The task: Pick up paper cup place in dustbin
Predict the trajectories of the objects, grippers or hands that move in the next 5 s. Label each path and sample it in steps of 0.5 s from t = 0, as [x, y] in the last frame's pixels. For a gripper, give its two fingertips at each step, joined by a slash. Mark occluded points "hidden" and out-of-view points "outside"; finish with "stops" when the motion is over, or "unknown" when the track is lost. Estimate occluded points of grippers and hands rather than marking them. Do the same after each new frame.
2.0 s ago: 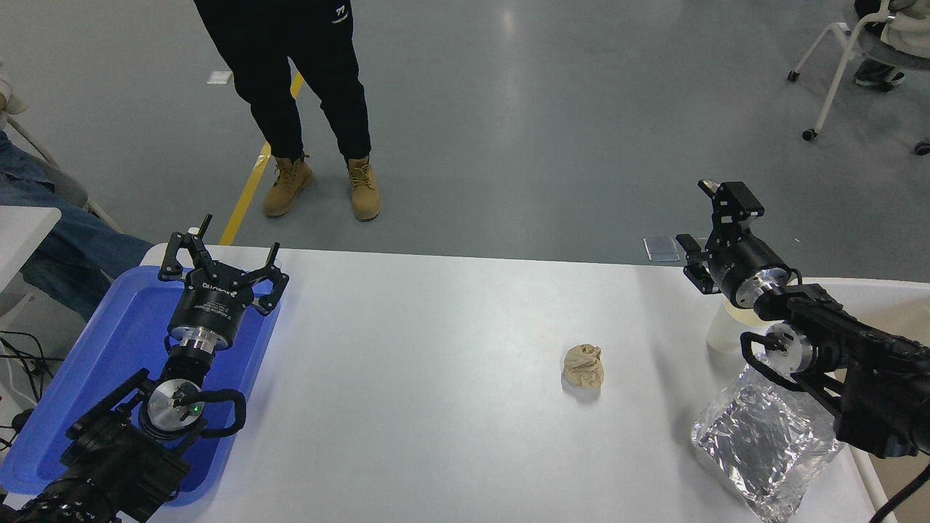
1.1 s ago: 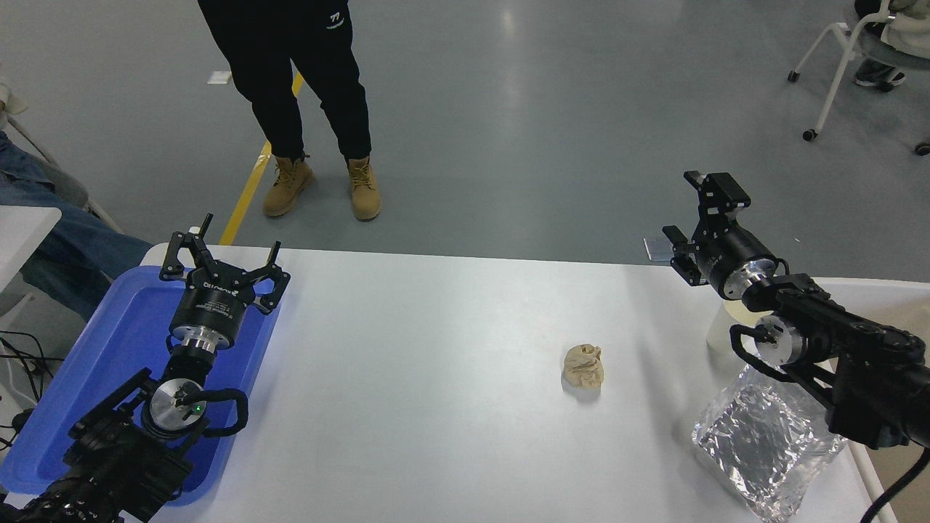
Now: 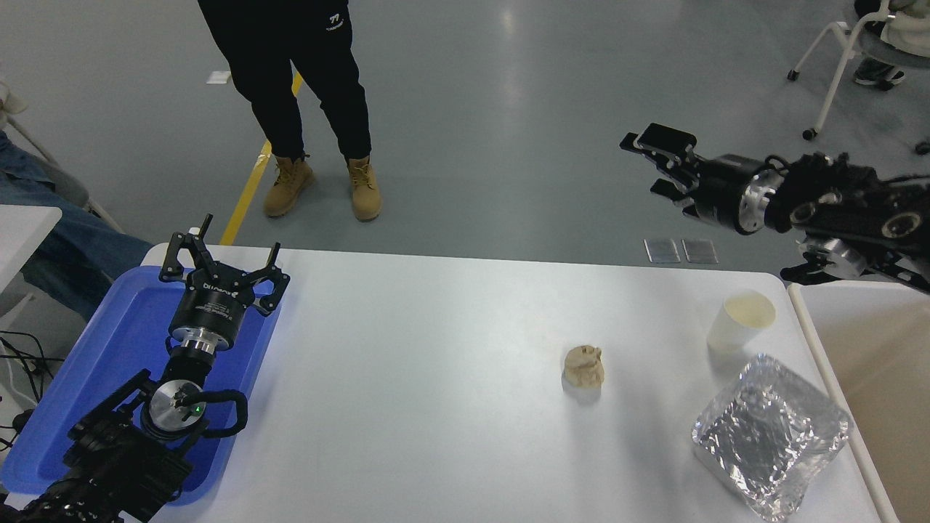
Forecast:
robot's right gripper: [628, 144]/[653, 187] [609, 166]/[654, 192] [612, 241]/[667, 254] [623, 304]/[690, 311] [638, 337]/[712, 344] [648, 342]/[719, 338] [645, 345]/[712, 338] [686, 315]/[746, 311] [746, 293]/[804, 289] [758, 292]/[815, 286] [750, 298]/[806, 293]

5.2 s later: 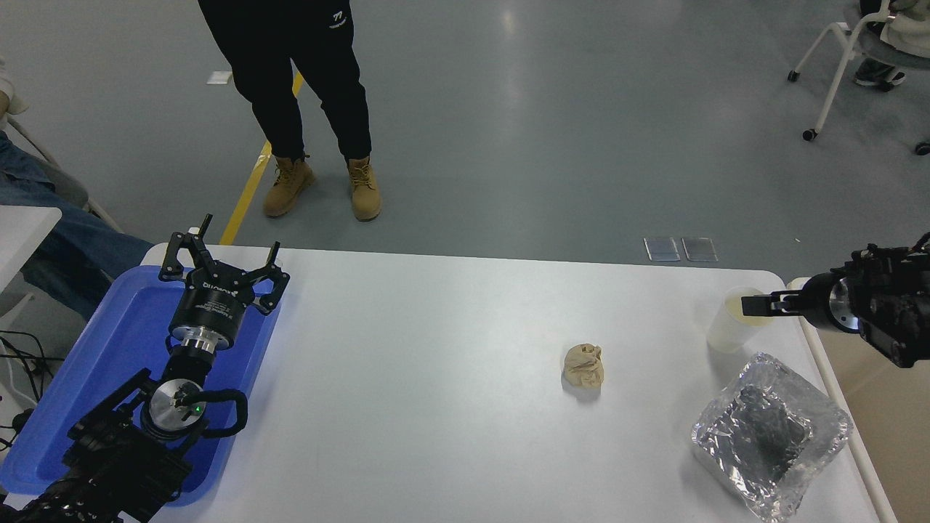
white paper cup: [740, 321] [738, 320] [741, 324] [744, 323] [744, 305] [766, 269] [807, 226] [857, 204] [883, 198] hidden hidden
robot's right gripper: [750, 303]/[806, 300] [758, 312]/[797, 311] [777, 317]/[777, 317] [774, 316]/[774, 316] [767, 294]/[767, 294] [788, 250]/[788, 250] [841, 204]/[841, 204] [890, 180]/[890, 180] outside outside outside

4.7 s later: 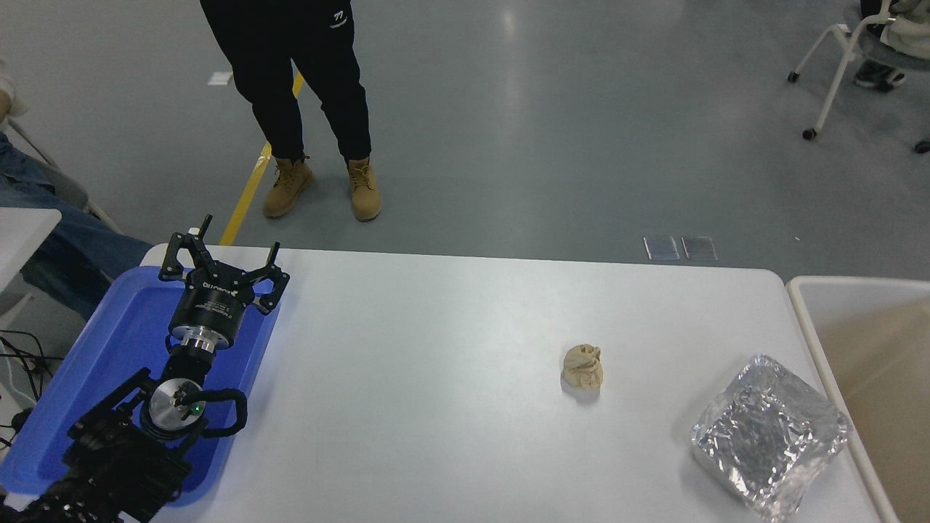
robot's right gripper: outside outside outside outside outside [875, 236]/[924, 275] [786, 190]/[837, 218] [698, 167]/[757, 175] [617, 182]/[680, 176] [592, 235]/[657, 224] [571, 289]/[637, 275]

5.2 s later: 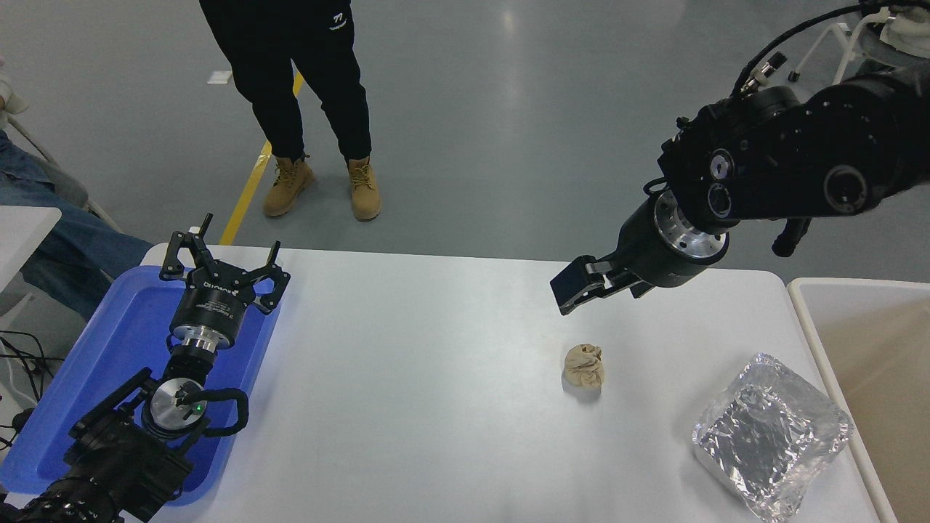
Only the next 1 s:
robot's right gripper: [567, 307]/[633, 292] [602, 335]/[671, 321] [641, 337]/[717, 327]

